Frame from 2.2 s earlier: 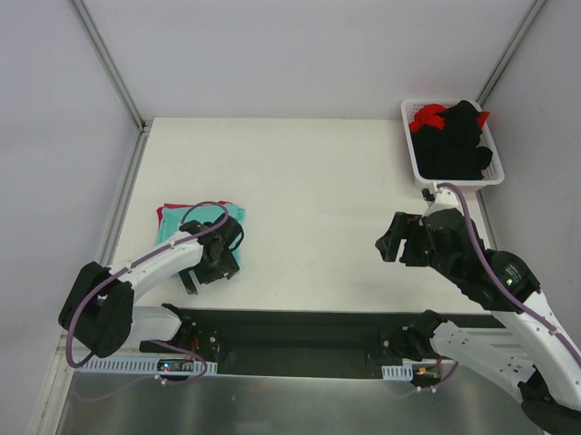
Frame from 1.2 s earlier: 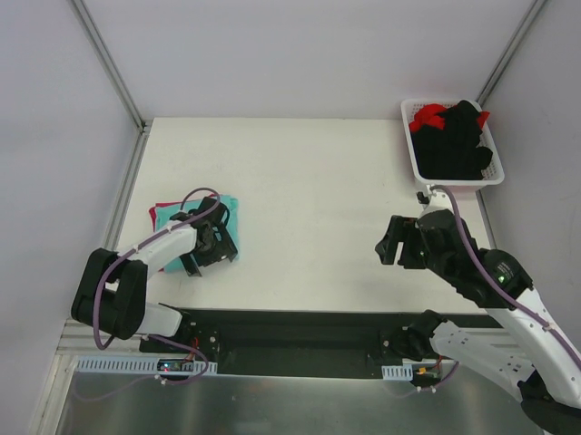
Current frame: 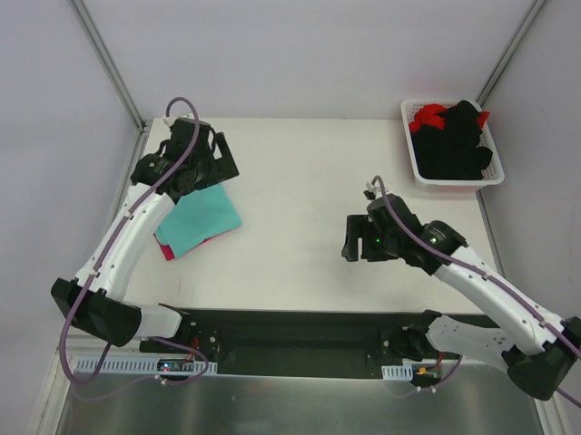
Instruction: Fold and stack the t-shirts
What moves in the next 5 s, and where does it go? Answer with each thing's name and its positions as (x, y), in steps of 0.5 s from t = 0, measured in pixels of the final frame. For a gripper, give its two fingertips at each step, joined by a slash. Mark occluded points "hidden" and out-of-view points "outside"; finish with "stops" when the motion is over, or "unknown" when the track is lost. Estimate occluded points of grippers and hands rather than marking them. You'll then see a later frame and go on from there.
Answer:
folded teal and red t-shirt stack: (191, 216) (191, 216) (191, 216) (191, 216) (191, 216) (181, 216) (174, 217) stops
robot's left gripper: (201, 183)/(234, 171) (226, 213)/(255, 203) (256, 193)/(283, 181) (251, 201)/(278, 189) (240, 213)/(267, 202) (217, 227)/(245, 216) (194, 228)/(222, 214) (195, 223)/(225, 209) (199, 233)/(228, 219) (212, 237)/(239, 225) (218, 229)/(246, 216)
robot's right gripper: (344, 252)/(369, 251) (327, 241)/(352, 237) (336, 242)/(361, 239) (341, 243)/(367, 240) (343, 245)/(370, 242) stops

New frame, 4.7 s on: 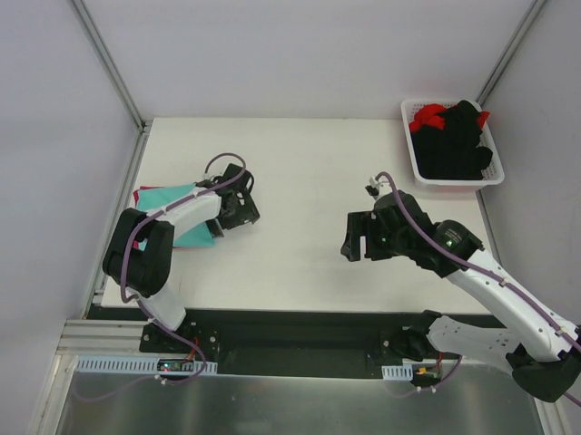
folded teal and red t-shirt stack: (174, 217) (174, 217) (176, 216) (177, 216) (178, 213) (178, 193) (181, 169) (187, 155) stops
robot's left gripper: (223, 233)/(251, 221) (205, 236)/(234, 222) (186, 253)/(214, 238) (171, 222)/(198, 205) (166, 232)/(189, 213) (166, 211)/(189, 193) (169, 179)/(191, 163) (171, 162)/(192, 146) (175, 121)/(199, 104) (226, 161)/(248, 149) (223, 153)/(246, 141)
robot's right gripper: (343, 250)/(370, 246) (338, 251)/(365, 247) (331, 254)/(357, 250) (333, 257)/(359, 252) (334, 260)/(361, 255) (332, 254)/(359, 249) (329, 249)/(355, 244) (332, 251)/(359, 246) (330, 253)/(357, 248) (338, 254)/(366, 249) (339, 255)/(367, 250)

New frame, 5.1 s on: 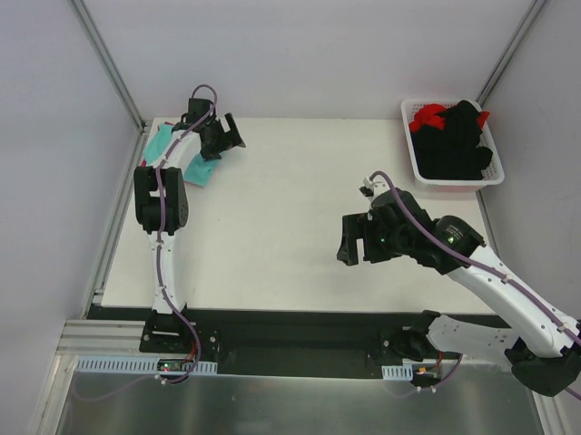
robot's left gripper: (222, 156)/(245, 144) (217, 151)/(240, 141) (209, 149)/(232, 138) (204, 147)/(227, 134) (188, 112)/(213, 97) (170, 169)/(196, 155) (172, 184)/(198, 172) (181, 187)/(208, 174) (215, 236)/(246, 227) (216, 241)/(247, 234) (216, 244)/(248, 236)
robot's right gripper: (339, 255)/(368, 250) (342, 255)/(371, 250) (344, 258)/(373, 252) (342, 258)/(372, 252) (334, 259)/(363, 252) (339, 262)/(367, 255) (339, 263)/(368, 257) (336, 260)/(366, 254) (327, 241)/(359, 237) (337, 246)/(370, 245) (339, 245)/(372, 244)

